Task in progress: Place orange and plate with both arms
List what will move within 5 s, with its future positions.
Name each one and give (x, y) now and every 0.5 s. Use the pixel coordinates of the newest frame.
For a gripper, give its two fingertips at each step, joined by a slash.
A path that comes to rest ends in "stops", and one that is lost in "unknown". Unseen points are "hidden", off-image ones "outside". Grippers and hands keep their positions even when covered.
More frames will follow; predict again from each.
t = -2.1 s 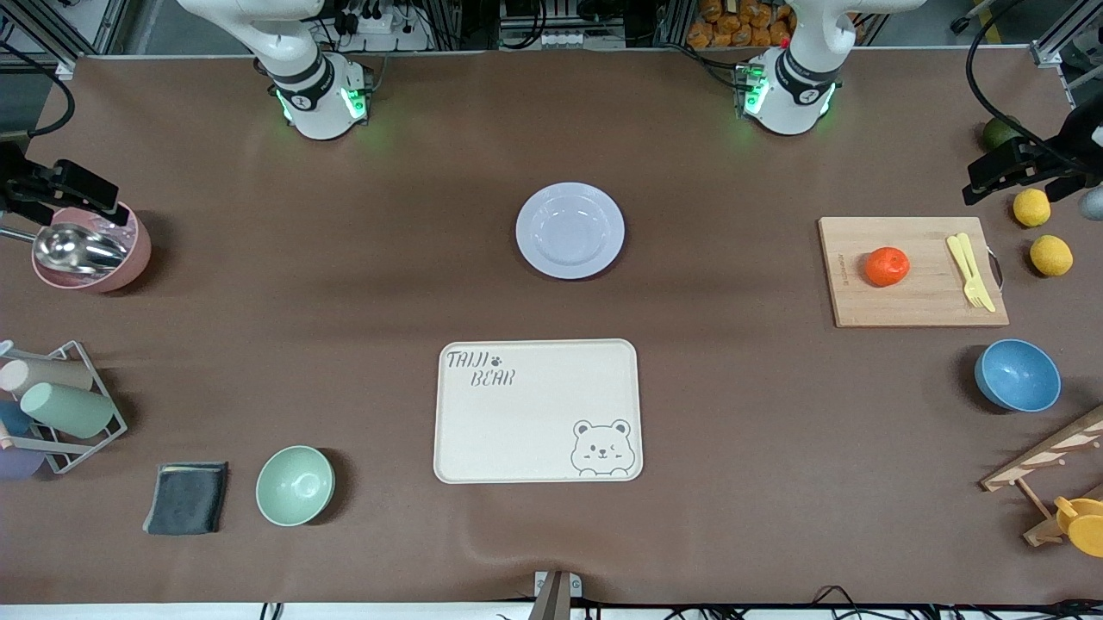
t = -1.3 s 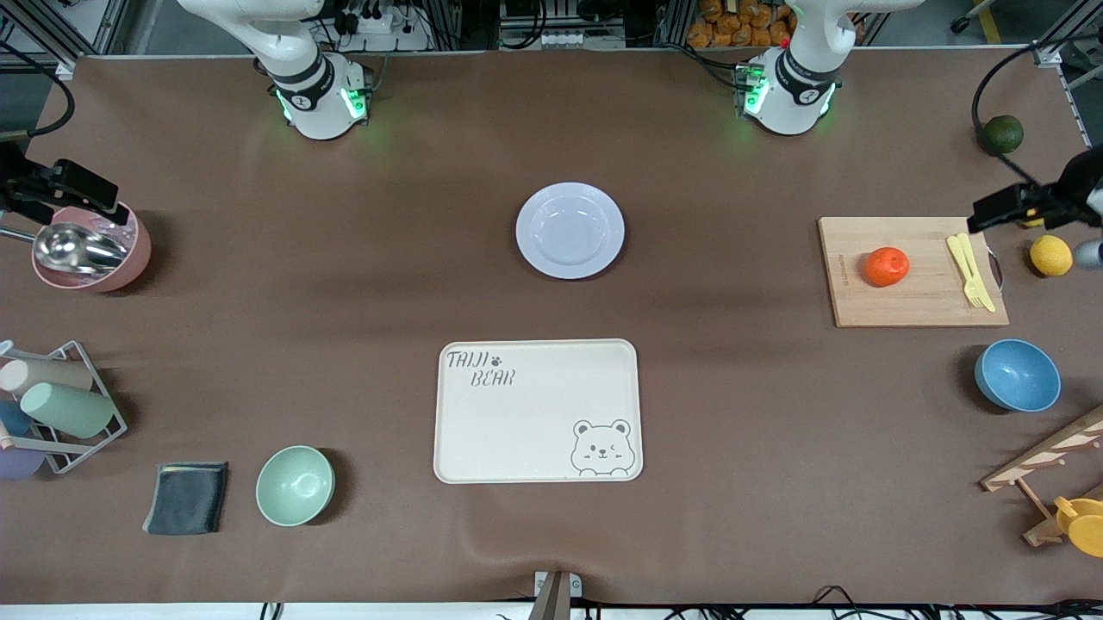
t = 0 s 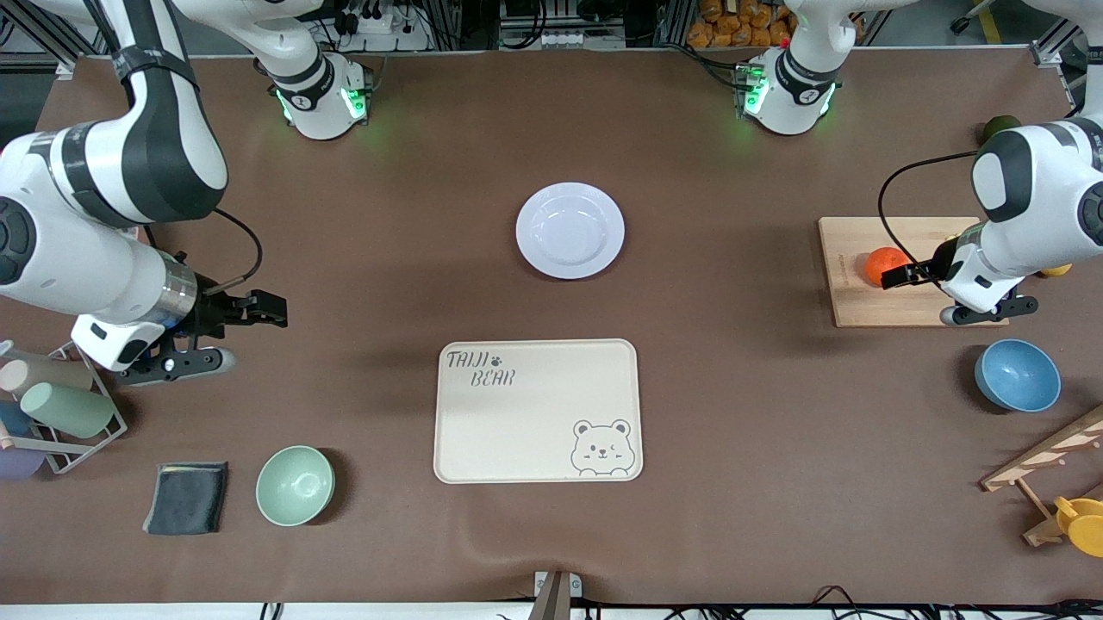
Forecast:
orange: (886, 267) (886, 267) (886, 267) (886, 267) (886, 267) (886, 267) (886, 267) (886, 267) (899, 273) (866, 288) (777, 286)
robot's left gripper: (887, 284)/(934, 276) (884, 283)/(928, 273) (878, 278)/(922, 268) (882, 277)/(926, 267) (877, 275)/(920, 265) (873, 274)/(915, 264) (869, 273)/(910, 264) (872, 273)/(903, 266) (883, 281)/(916, 273) (867, 298)/(903, 295) (763, 290)/(801, 286)
robot's right gripper: (223, 331)/(281, 321) (227, 311)/(284, 300) (247, 291)/(300, 278) (254, 303)/(308, 290) (273, 315)/(326, 302) (271, 307)/(323, 294) (266, 299)/(319, 287) (266, 299)/(318, 287) (260, 301)/(312, 289) stops

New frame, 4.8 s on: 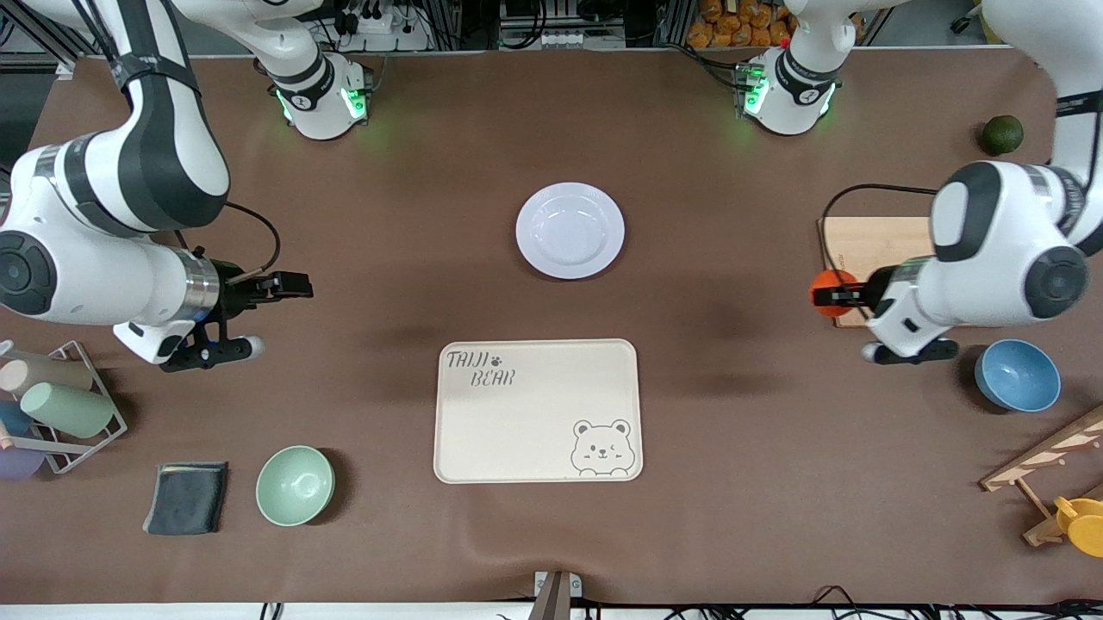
orange: (834, 293) (712, 278) (612, 250) hidden hidden hidden hidden hidden (569, 220) stops
robot's left gripper: (817, 298)/(854, 295) (692, 282)/(730, 278) (594, 260)/(630, 253) (557, 226)/(590, 220) (551, 223)/(582, 217) (551, 228)/(587, 220) (551, 222)/(596, 208) (694, 281)/(743, 257) (828, 295)/(880, 265) (932, 274)/(992, 250) (947, 249)/(1014, 231)
robot's right gripper: (256, 302)/(308, 291) (252, 300)/(303, 290) (260, 299)/(307, 288) (272, 294)/(313, 281) (295, 287)/(332, 274) (300, 285)/(337, 272) (304, 284)/(340, 271) (349, 274)/(385, 258) (407, 264)/(442, 249) (437, 248)/(471, 235) (469, 238)/(503, 227)

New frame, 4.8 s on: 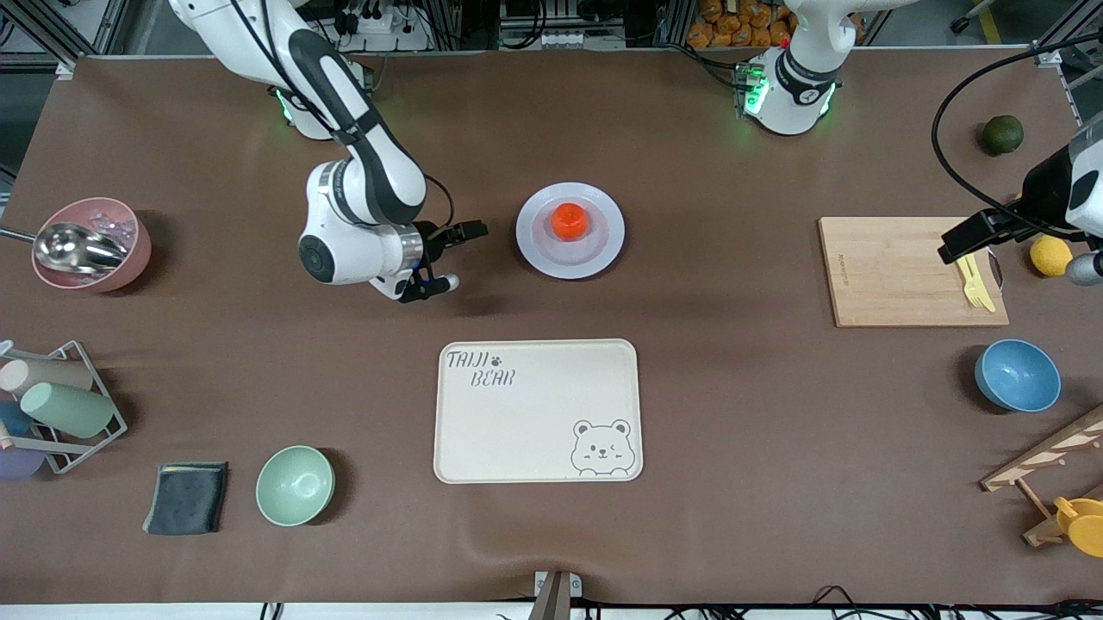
orange: (569, 220) (569, 220) (569, 220) (569, 220) (569, 220) (569, 220) (570, 220) (572, 219) (572, 229) (574, 246) (576, 273)
pale lavender plate: (570, 231) (570, 231) (570, 231) (570, 231) (570, 231) (570, 231) (572, 230) (574, 229) (573, 240) (574, 257) (574, 285)
robot's right gripper: (451, 241)/(485, 230) (476, 237)/(509, 227) (491, 229)/(523, 222) (505, 224)/(536, 218) (508, 224)/(537, 218) (517, 220)/(544, 215) (528, 217)/(547, 213) (540, 217)/(542, 216) (539, 226)/(542, 226) (541, 237)/(544, 236) (544, 260)/(546, 260)

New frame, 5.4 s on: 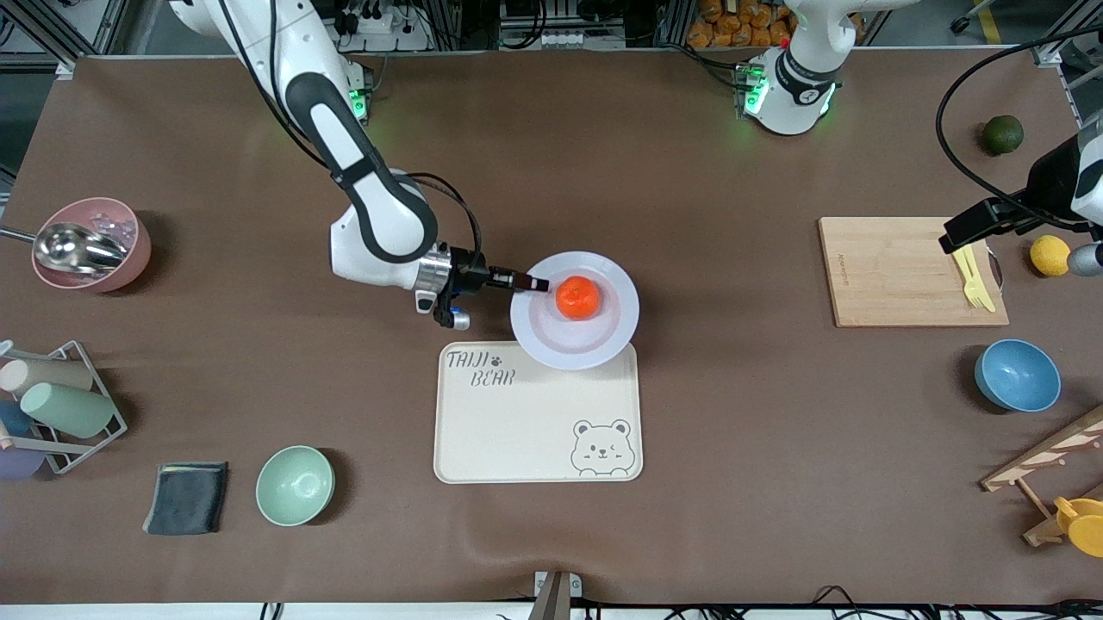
orange: (577, 298) (572, 343) (567, 361) (563, 371) (559, 381) (554, 390) stops
pale lavender plate: (574, 310) (569, 357) (564, 373) (559, 384) (555, 394) (551, 404) stops
robot's right gripper: (546, 285)/(548, 285) (540, 328)/(542, 329) (536, 344)/(538, 345) (532, 355)/(534, 356) (529, 367)/(531, 368) (521, 375)/(523, 376) (511, 373)/(527, 380) (497, 380)/(519, 389) (474, 385)/(499, 389) (400, 384)/(428, 383) (283, 361)/(318, 354)

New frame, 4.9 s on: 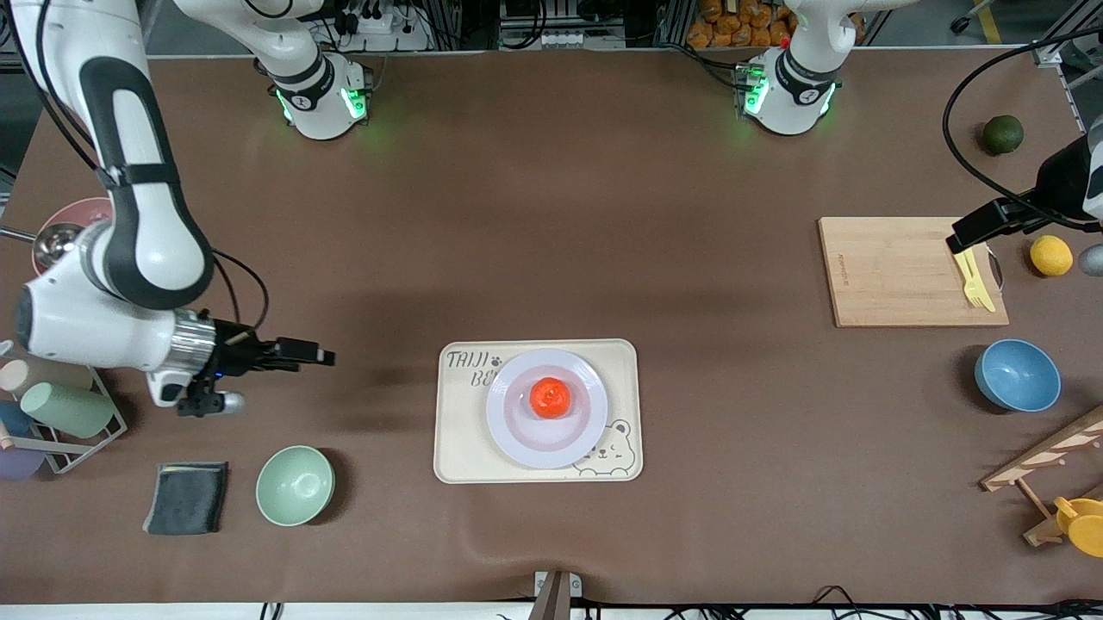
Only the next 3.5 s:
robot's left gripper: (954, 247)/(1019, 228) (954, 247)/(1019, 228) (954, 247)/(1018, 228) (954, 247)/(1018, 228) (961, 243)/(1026, 225) (970, 234)/(1037, 215) (963, 230)/(1029, 212) (930, 224)/(999, 212)
robot's right gripper: (300, 366)/(332, 360) (195, 338)/(247, 323) (93, 282)/(161, 272) (44, 235)/(113, 240) (26, 224)/(97, 229) stops

